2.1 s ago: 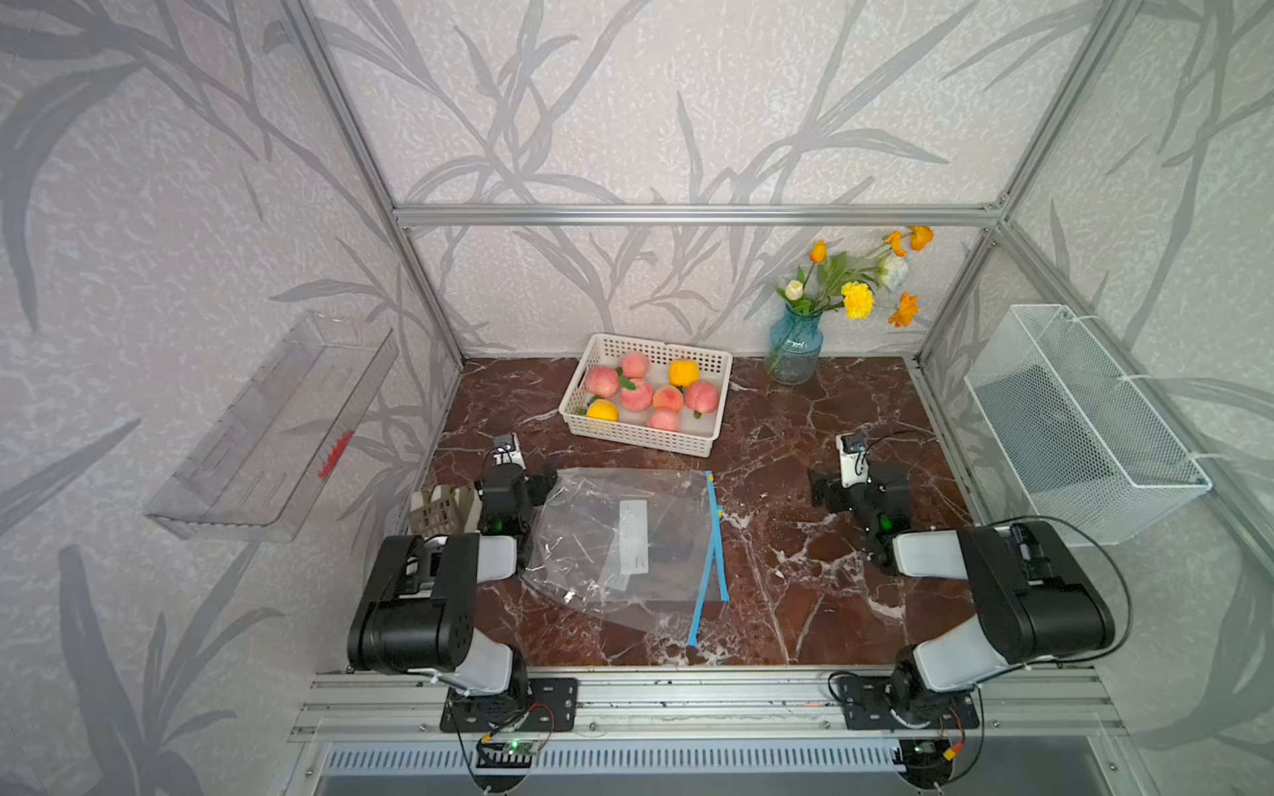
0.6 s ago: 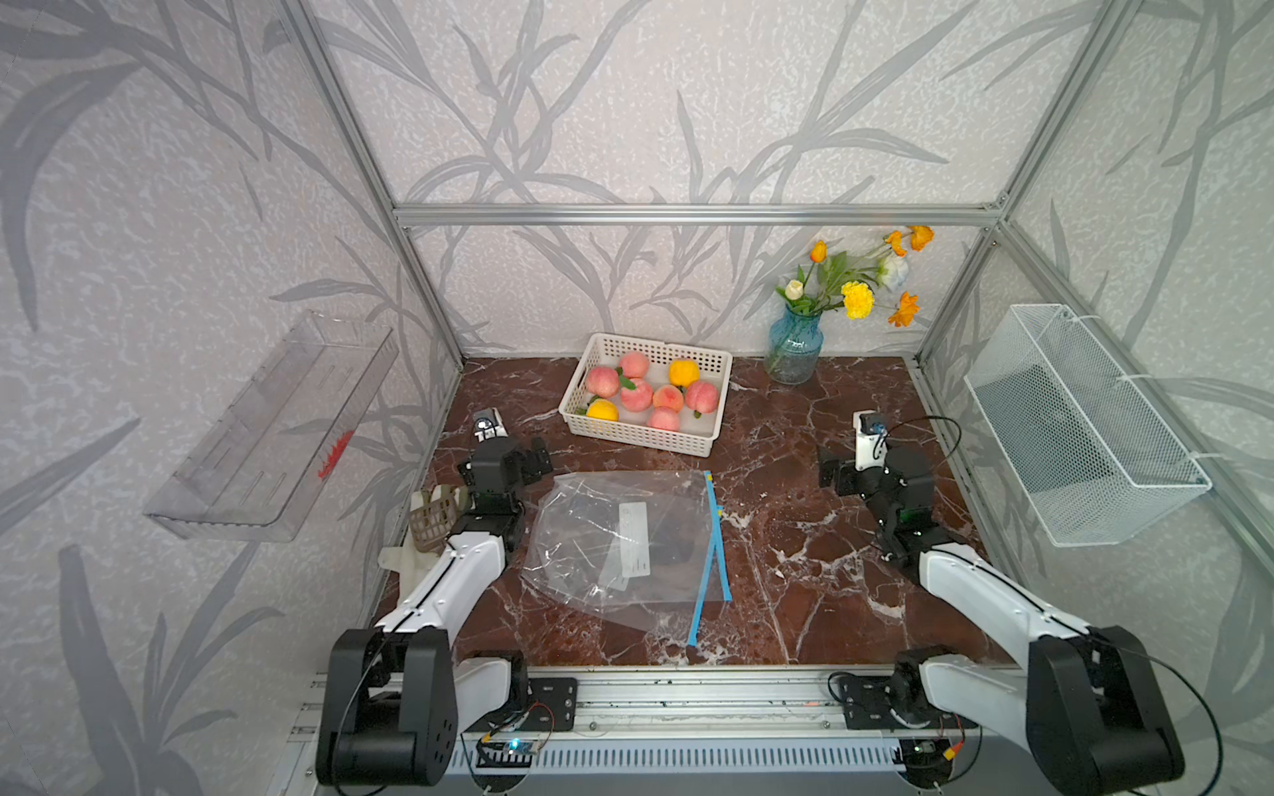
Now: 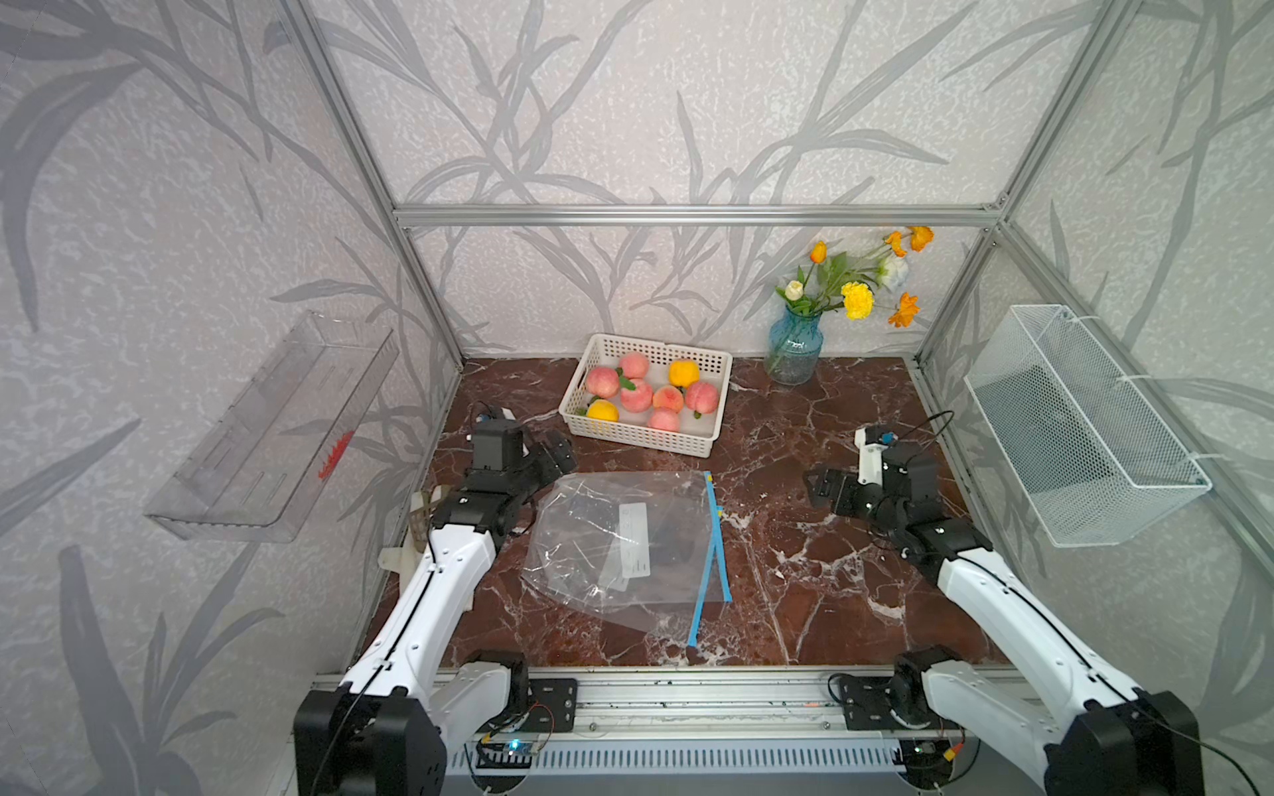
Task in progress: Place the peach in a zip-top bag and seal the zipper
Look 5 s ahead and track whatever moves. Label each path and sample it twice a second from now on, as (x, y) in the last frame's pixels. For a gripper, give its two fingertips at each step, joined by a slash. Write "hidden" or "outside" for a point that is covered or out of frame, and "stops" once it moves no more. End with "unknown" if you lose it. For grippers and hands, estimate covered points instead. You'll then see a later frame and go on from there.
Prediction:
robot's left gripper: (529, 468)/(572, 443) (604, 487)/(651, 474) (648, 523)/(686, 515) (650, 530)/(677, 524) (648, 537)/(672, 532) stops
robot's right gripper: (805, 475)/(849, 484) (755, 508)/(792, 518) (726, 529)/(750, 536) (715, 527)/(733, 533) (708, 531)/(722, 537) (706, 535)/(718, 540) (702, 531)/(714, 535) (696, 525)/(707, 531) stops

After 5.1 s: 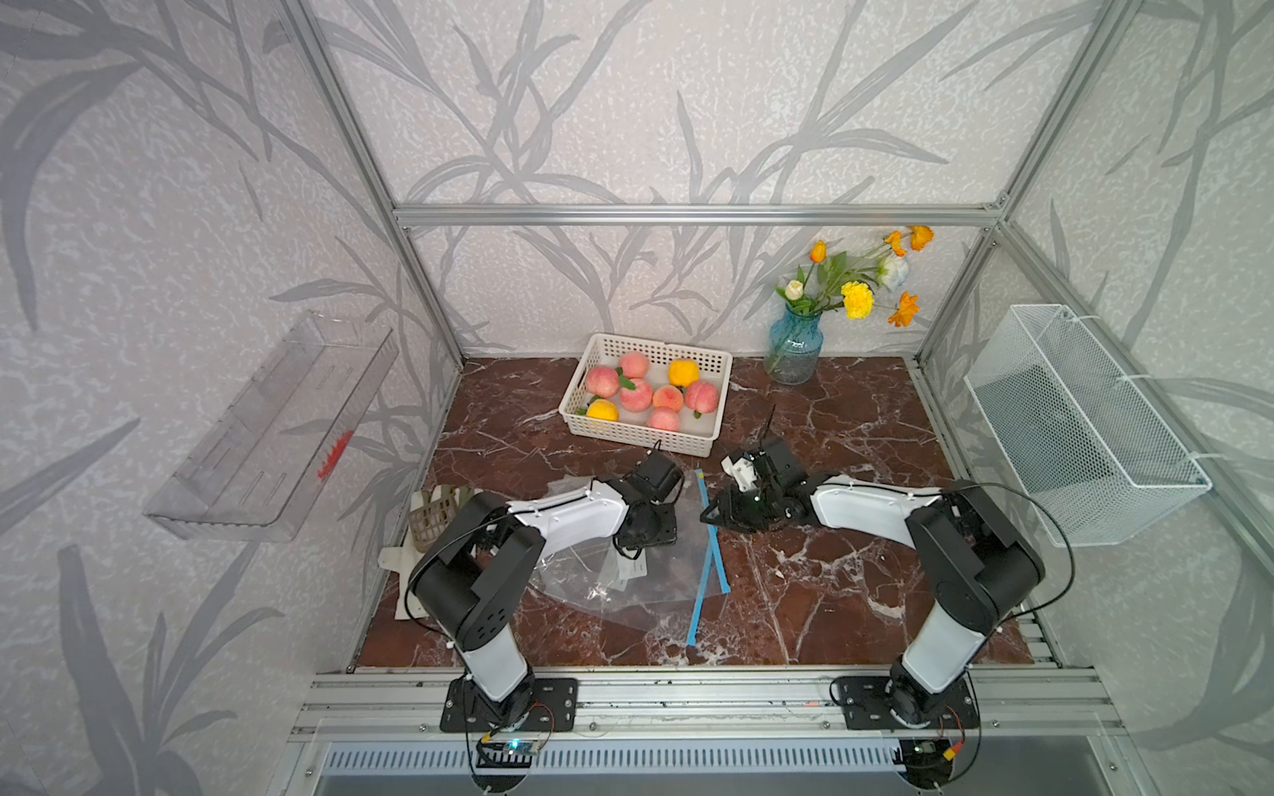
robot's left gripper: (647, 539)/(669, 536) (647, 539)/(669, 537) (647, 539)/(669, 537) (648, 540)/(669, 537) (648, 540)/(669, 537) (648, 540)/(669, 537) (649, 540)/(670, 540) (641, 540)/(668, 540) (636, 519)/(683, 516) (621, 543)/(669, 540) (626, 557)/(670, 546)
robot's right gripper: (700, 520)/(713, 524) (701, 523)/(714, 528) (704, 523)/(715, 526) (702, 524)/(715, 528) (701, 525)/(712, 528) (694, 519)/(704, 523) (687, 506)/(697, 509) (691, 504)/(692, 504) (696, 492)/(697, 493) (675, 504)/(677, 505) (662, 510)/(663, 512)

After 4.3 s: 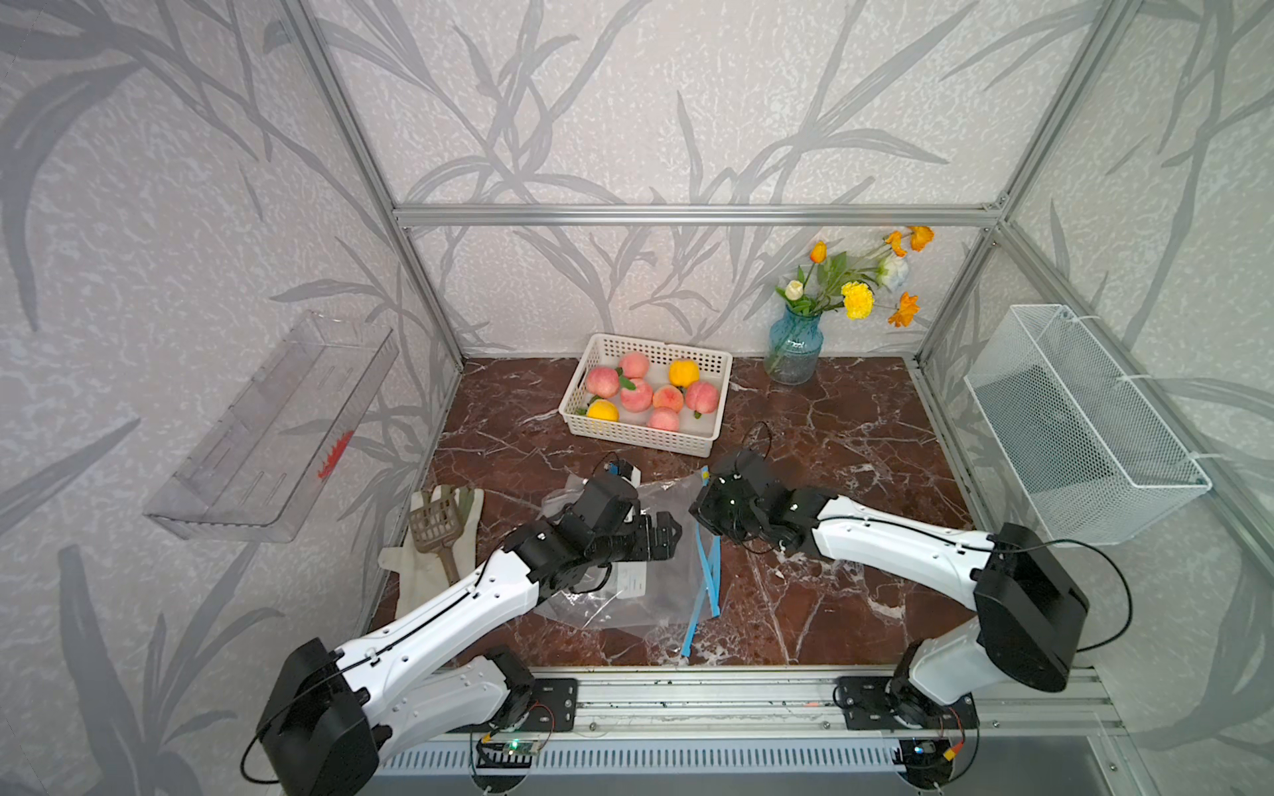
clear zip-top bag with blue zipper: (623, 551) (608, 549) (592, 547) (580, 545) stops
clear zip-top bag with blue zipper: (615, 571) (606, 569) (597, 567) (591, 565) stops
robot's left gripper: (631, 534)/(679, 532) (621, 554)/(668, 544) (630, 558)/(676, 546) (632, 550)/(662, 545) (631, 548)/(659, 547) (626, 546)/(656, 546) stops
robot's right gripper: (691, 508)/(693, 510) (662, 510)/(663, 511) (659, 511)/(661, 512) (659, 514)/(660, 516) (659, 522)/(661, 524) (659, 523)/(660, 525) (658, 524)/(660, 526) (656, 504)/(673, 521) (671, 503)/(694, 517) (659, 518)/(674, 528) (661, 516)/(663, 516)

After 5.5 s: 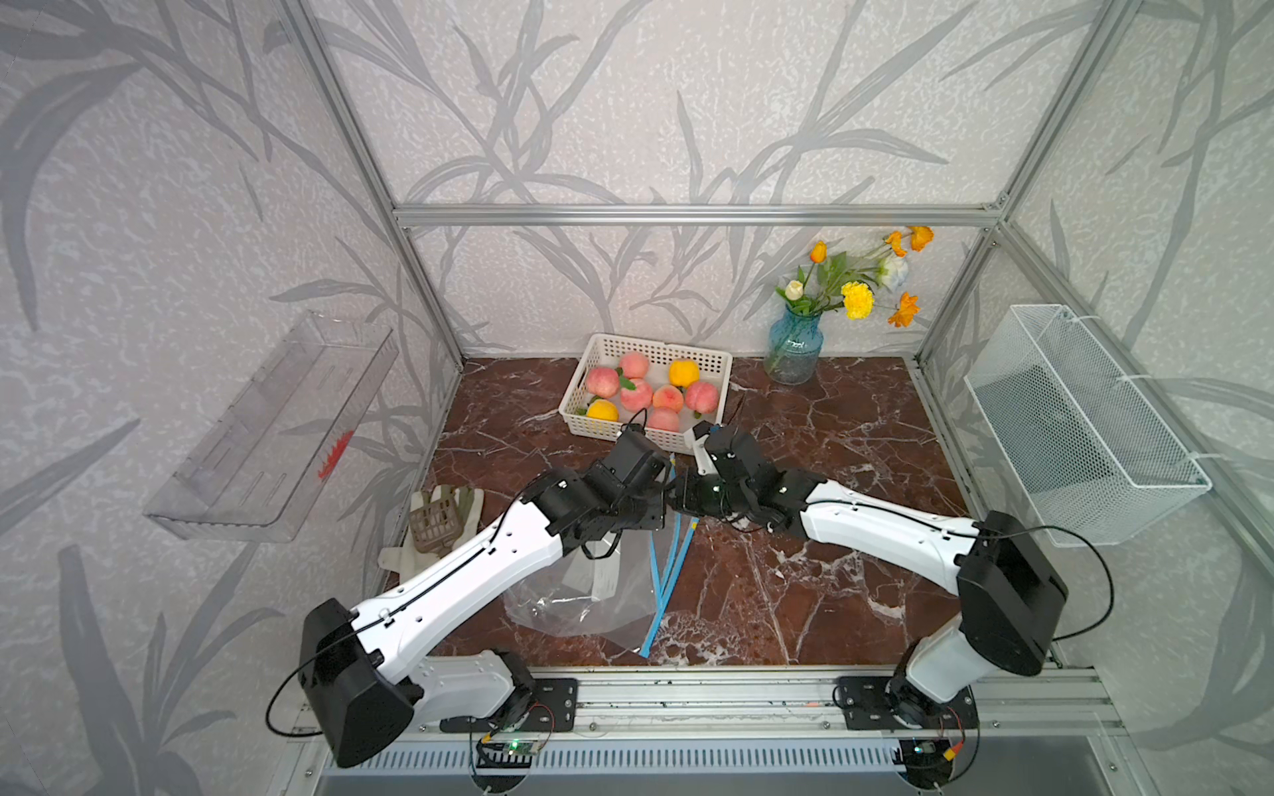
clear zip-top bag with blue zipper: (589, 555) (591, 553) (593, 533) (573, 482) (567, 492) (564, 492) (565, 492) (570, 495) stops
white plastic fruit basket: (647, 394) (647, 394) (647, 394) (647, 394) (647, 394) (647, 394) (661, 403) (692, 422) (703, 428) stops
pink peach: (663, 422) (663, 422) (663, 422) (663, 422) (663, 422) (663, 422) (676, 431) (709, 450) (721, 455) stops
robot's left gripper: (640, 503)/(658, 503) (644, 510)/(654, 511) (633, 478)/(634, 479) (600, 423)/(602, 423) (616, 468)/(618, 468) (621, 465)/(622, 465) (614, 463)/(616, 463) (624, 466)/(625, 466) (637, 471)/(638, 471) stops
robot's right gripper: (658, 495)/(660, 495) (660, 486)/(661, 486) (664, 479)/(682, 480) (629, 440)/(649, 440) (646, 444)/(672, 443) (695, 419)/(725, 424) (728, 439)/(755, 445) (776, 454)/(809, 462) (713, 435)/(758, 434) (703, 456)/(742, 454) (710, 454)/(740, 454)

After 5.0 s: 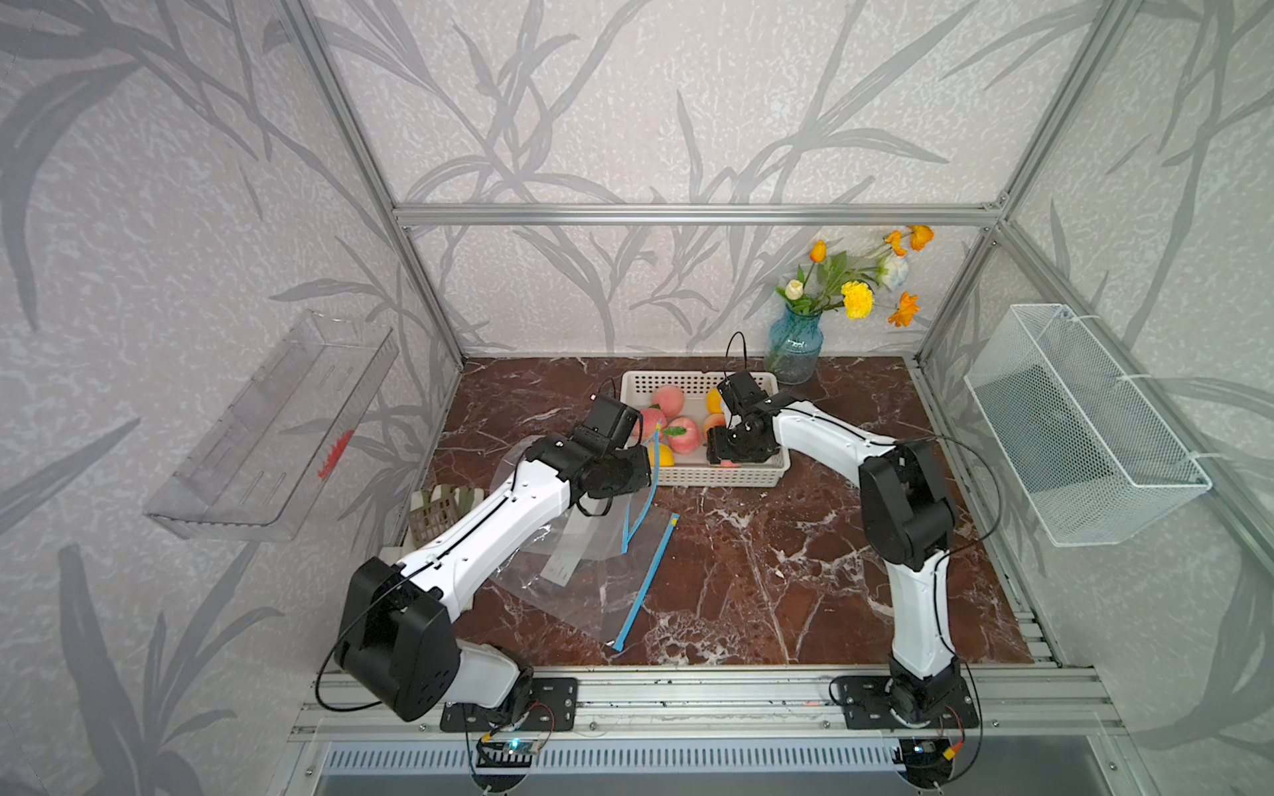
pink peach: (725, 452) (733, 446) (705, 449) (675, 455) (664, 461) (667, 471) (664, 474) (663, 476) (663, 487) (655, 484) (653, 482)
robot's left gripper: (638, 476)/(639, 476) (637, 473)/(638, 472) (643, 464)/(644, 464) (642, 467)/(643, 467) (642, 464)/(643, 464) (641, 461)/(642, 461) (642, 461)/(644, 461) (641, 459)/(642, 459) (643, 454)/(644, 454) stops
robot's right gripper: (710, 456)/(740, 456) (719, 440)/(745, 442) (693, 440)/(709, 442) (662, 448)/(676, 451) (646, 452)/(668, 454) (655, 466)/(682, 466) (650, 471)/(678, 472) (648, 460)/(673, 478) (645, 474)/(673, 485) (638, 477)/(665, 471) (641, 472)/(669, 463)

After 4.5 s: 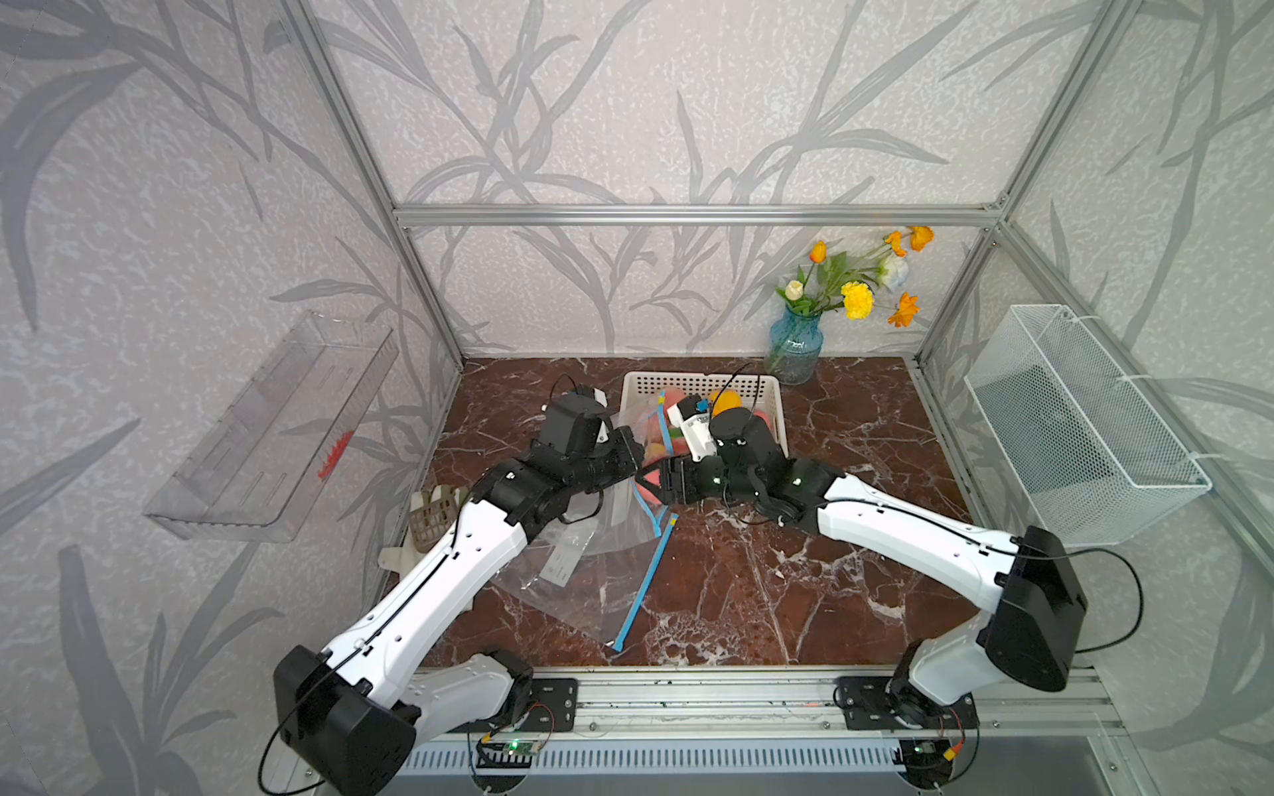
pink peach: (655, 484) (653, 482) (652, 480) (651, 480) (650, 485) (647, 483) (635, 486) (620, 492) (613, 506) stops
robot's left gripper: (642, 451)/(643, 450) (642, 447)/(643, 446) (637, 447)/(638, 447) (634, 449)/(635, 448) (641, 448)/(642, 447) (628, 448)/(629, 448) (630, 448)/(631, 448) (615, 450)/(616, 449) (620, 458)/(621, 458) stops
robot's right gripper: (637, 476)/(663, 469) (642, 471)/(671, 462) (631, 474)/(668, 462) (653, 463)/(688, 452) (647, 479)/(680, 474) (648, 466)/(685, 460) (647, 474)/(681, 471) (644, 466)/(681, 460) (698, 438)/(742, 437) (668, 442)/(707, 439) (666, 445)/(703, 438)

